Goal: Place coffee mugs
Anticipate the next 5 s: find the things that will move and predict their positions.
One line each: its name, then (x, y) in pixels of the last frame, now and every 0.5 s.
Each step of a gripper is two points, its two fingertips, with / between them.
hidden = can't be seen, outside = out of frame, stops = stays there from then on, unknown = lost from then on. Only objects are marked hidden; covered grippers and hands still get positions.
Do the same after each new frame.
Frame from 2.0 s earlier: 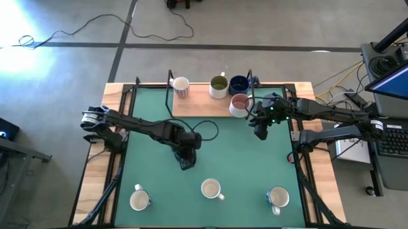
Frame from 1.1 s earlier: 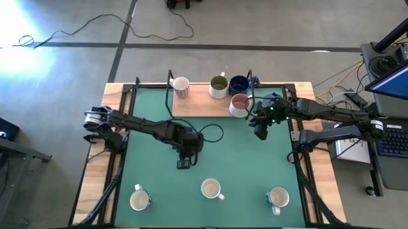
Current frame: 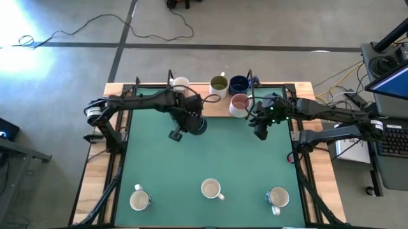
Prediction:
dark teal mug: (198, 125) (197, 114) (198, 108) (200, 107) (200, 106) (200, 104) (200, 104) (200, 104) stops
robot's left gripper: (192, 131)/(192, 131) (190, 119)/(190, 119) (191, 114)/(191, 114) (193, 112)/(193, 112) (195, 110)/(194, 110) (195, 107)/(195, 108) (198, 103)/(197, 105) (200, 103)/(198, 108) (200, 105)/(199, 109) (200, 105)/(200, 107) (200, 103)/(200, 105)

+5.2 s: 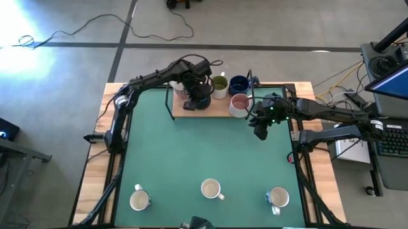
dark teal mug: (201, 100) (202, 96) (202, 92) (201, 90) (201, 88) stops
robot's left gripper: (200, 101)/(200, 103) (200, 97)/(199, 98) (198, 93)/(198, 95) (198, 90)/(198, 91) (199, 89)/(198, 90) (198, 86)/(198, 87) (198, 88)/(198, 89) (199, 89)/(199, 90) (202, 88)/(201, 89) (203, 88)/(202, 91) (196, 106)/(196, 109)

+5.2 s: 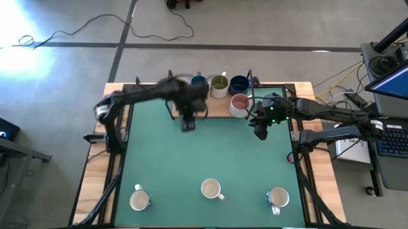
white mug with blue pattern: (140, 200) (140, 200) (140, 200) hidden hidden hidden hidden (157, 178) (172, 157) (181, 135) (182, 120)
robot's left gripper: (192, 118)/(193, 122) (178, 161)/(180, 163) (166, 189)/(169, 191) (151, 205)/(155, 207) (149, 206)/(156, 208) (146, 201)/(153, 204) (146, 200)/(150, 201) (157, 189)/(158, 190) (174, 164)/(174, 165) (187, 142)/(188, 142) (191, 123)/(191, 124)

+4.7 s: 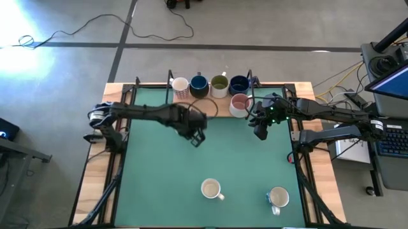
white mug with blue pattern: (184, 127) (181, 115) (180, 111) (180, 109) (179, 109) (178, 107) stops
robot's left gripper: (190, 133)/(191, 133) (189, 119)/(190, 119) (187, 113)/(188, 113) (186, 111)/(187, 111) (186, 109)/(187, 109) (185, 105)/(187, 105) (186, 104)/(187, 104) (186, 104)/(189, 105) (184, 104)/(187, 104) (180, 106)/(182, 108) (179, 107)/(181, 110)

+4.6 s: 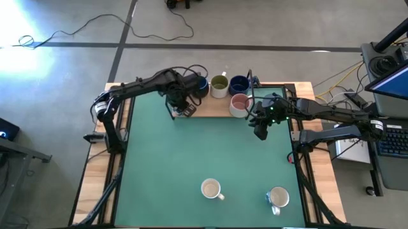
robot's left gripper: (179, 107)/(182, 109) (179, 108)/(181, 110) (179, 108)/(180, 111) (180, 109)/(180, 110) (182, 107)/(182, 107) (185, 104)/(186, 104) (186, 103)/(187, 104) (184, 100)/(187, 101) (192, 103)/(194, 105) (203, 132)/(204, 136) (203, 158)/(205, 162)

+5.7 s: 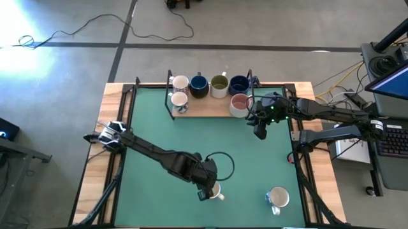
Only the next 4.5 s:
white mug with pink pattern: (211, 188) (211, 188) (211, 187) (205, 186) (202, 165) (194, 142) (192, 136) (193, 135) stops
robot's left gripper: (209, 178)/(210, 181) (209, 176)/(210, 180) (206, 179)/(207, 181) (205, 176)/(205, 176) (204, 155)/(204, 155) (197, 133)/(197, 133) (200, 132)/(199, 132) (201, 130)/(199, 131) (202, 126)/(198, 131) (195, 123)/(196, 127)

